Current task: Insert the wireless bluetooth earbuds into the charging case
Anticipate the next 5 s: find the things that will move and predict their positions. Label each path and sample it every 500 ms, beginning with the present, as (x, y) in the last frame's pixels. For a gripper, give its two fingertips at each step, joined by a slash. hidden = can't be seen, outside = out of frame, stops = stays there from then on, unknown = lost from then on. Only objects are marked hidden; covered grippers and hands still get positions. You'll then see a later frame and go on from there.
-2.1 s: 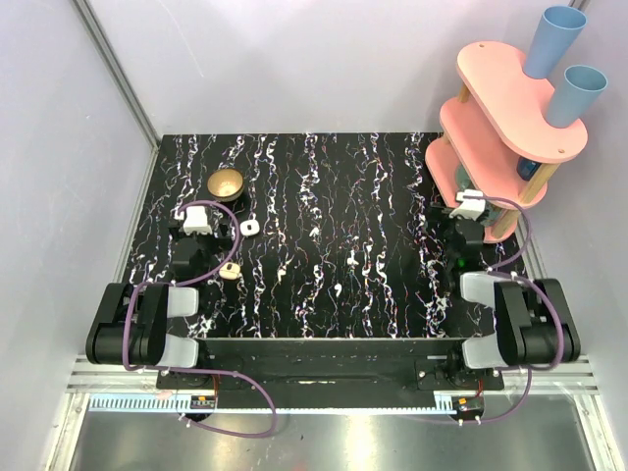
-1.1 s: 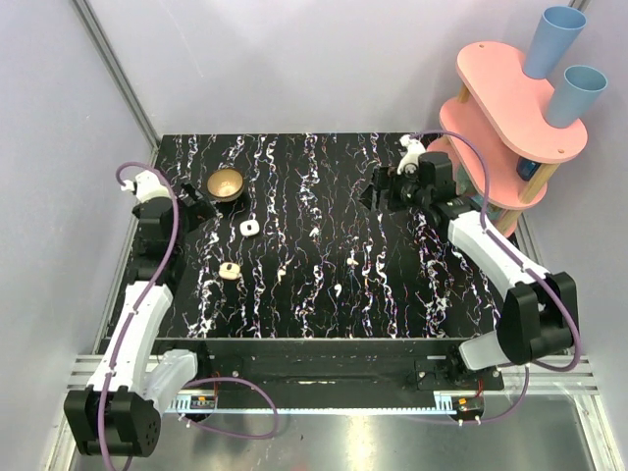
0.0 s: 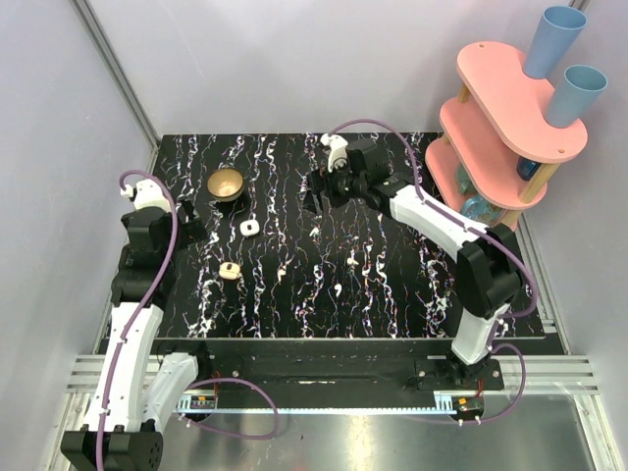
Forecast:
right gripper: (304, 207)/(312, 184) (284, 222)/(289, 201) (265, 235)/(267, 217) (255, 235)/(261, 218) (253, 235)/(258, 218) (250, 235)/(256, 218) (247, 235)/(252, 218) (245, 235)/(247, 217) (246, 236)/(245, 217) (246, 237)/(245, 218) (246, 242)/(245, 222)

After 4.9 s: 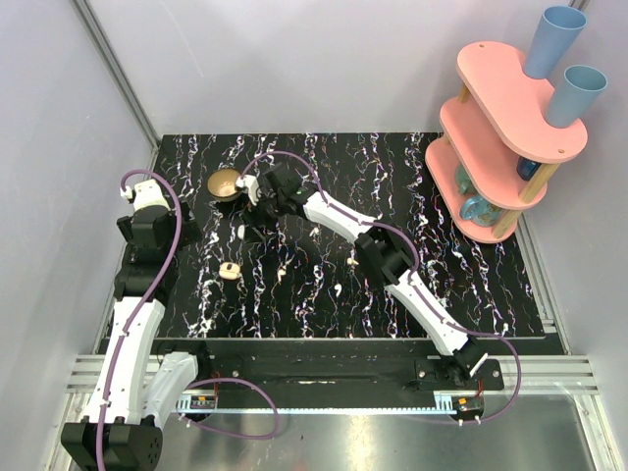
white charging case: (247, 232) (245, 234) (245, 234) (246, 234) (247, 234) (250, 234) (268, 230) (300, 225) (311, 224) (315, 219) (316, 215)
left gripper: (185, 203)/(201, 236) (185, 203)/(201, 236) (185, 203)/(201, 236) (185, 203)/(201, 236) (186, 203)/(202, 237) (188, 203)/(205, 237) (201, 203)/(224, 235) (238, 199)/(265, 219) (294, 212)/(308, 230) (313, 215)/(317, 225) (313, 213)/(318, 223)
right gripper: (246, 241)/(246, 221) (246, 244)/(241, 224) (245, 243)/(237, 224) (249, 244)/(235, 226) (252, 244)/(237, 227) (255, 244)/(241, 227) (273, 239)/(265, 223) (303, 234)/(305, 221) (314, 235)/(318, 221) (317, 233)/(321, 218) (315, 230)/(322, 216)

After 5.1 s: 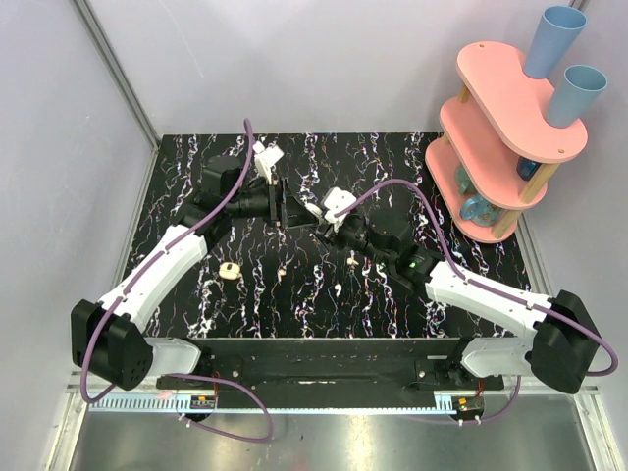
white charging case: (316, 214) (315, 217) (313, 218) (310, 216) (298, 202) (283, 193) (281, 196) (292, 196) (296, 197) stops
left gripper: (313, 212)/(319, 223) (310, 214)/(317, 226) (308, 216)/(315, 226) (305, 213)/(312, 222) (295, 200)/(301, 208) (281, 195)/(288, 201) (277, 199)/(285, 205) (288, 198)/(295, 205) (291, 199)/(299, 206) stops
right gripper: (315, 229)/(323, 215) (315, 231)/(323, 218) (313, 233)/(322, 219) (313, 241)/(321, 221) (317, 237)/(332, 210) (322, 210)/(336, 193) (322, 184)/(328, 180) (313, 184)/(315, 175) (302, 198)/(302, 182) stops

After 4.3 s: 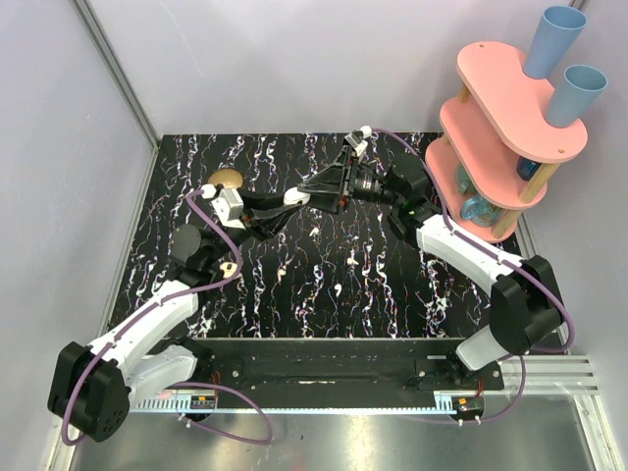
white charging case: (296, 197) (297, 195) (298, 193) (300, 194) (300, 198) (305, 203) (307, 205) (309, 211) (307, 216) (304, 212) (304, 208)
left gripper: (291, 199)/(300, 206) (292, 197)/(301, 204) (293, 194)/(302, 201) (295, 195)/(304, 202) (296, 200)/(305, 208) (301, 204)/(310, 213) (302, 206)/(311, 215) (304, 213)/(313, 224) (303, 216)/(311, 225) (300, 212)/(308, 222) (300, 209)/(308, 218)
right gripper: (301, 201)/(299, 186) (302, 200)/(299, 185) (304, 198)/(298, 184) (306, 201)/(297, 188) (312, 201)/(311, 193) (314, 207)/(316, 202) (313, 208)/(316, 204) (311, 202)/(314, 197) (311, 194)/(314, 189) (308, 206)/(311, 201) (306, 211)/(309, 206)

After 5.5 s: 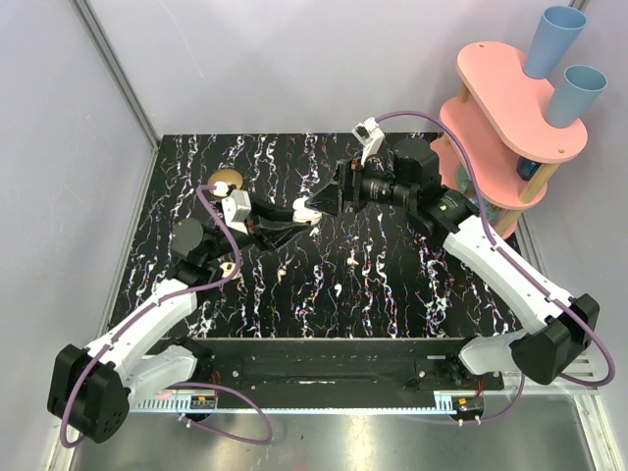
white charging case: (306, 211) (305, 210) (304, 209) (294, 205) (286, 206) (280, 207) (268, 208) (265, 213) stops
left gripper: (302, 214)/(310, 225) (301, 213)/(309, 224) (300, 212)/(308, 222) (290, 209)/(298, 218) (284, 211)/(292, 218) (277, 212)/(285, 219) (265, 214)/(274, 221) (263, 219)/(273, 226) stops
right gripper: (304, 205)/(307, 200) (302, 204)/(305, 199) (303, 203)/(306, 198) (333, 178)/(336, 174) (358, 202)/(362, 197) (351, 235)/(359, 229) (336, 272)/(354, 272) (327, 282)/(362, 286) stops

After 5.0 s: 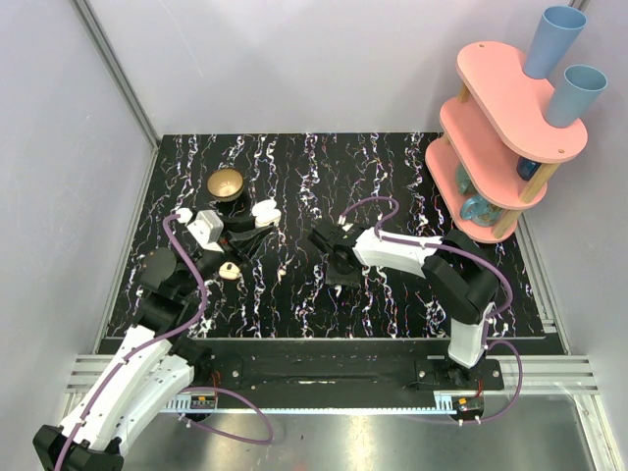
white charging case: (266, 214) (267, 214) (267, 214) (269, 214) (274, 211) (281, 210) (285, 209) stops
white earbud: (338, 289) (339, 289) (339, 289) (339, 280) hidden hidden hidden (299, 193) (294, 200) stops
left gripper: (265, 220)/(274, 227) (266, 220)/(275, 227) (266, 220)/(275, 227) (268, 220)/(277, 227) (273, 216)/(281, 223) (279, 215)/(287, 222) (283, 214)/(291, 221) stops
right gripper: (326, 284)/(358, 287) (331, 286)/(350, 287) (335, 286)/(345, 287) (335, 277)/(343, 278) (340, 243)/(346, 244) (340, 205)/(344, 202) (320, 184)/(323, 180) (299, 192)/(301, 188) (293, 200)/(296, 196) stops

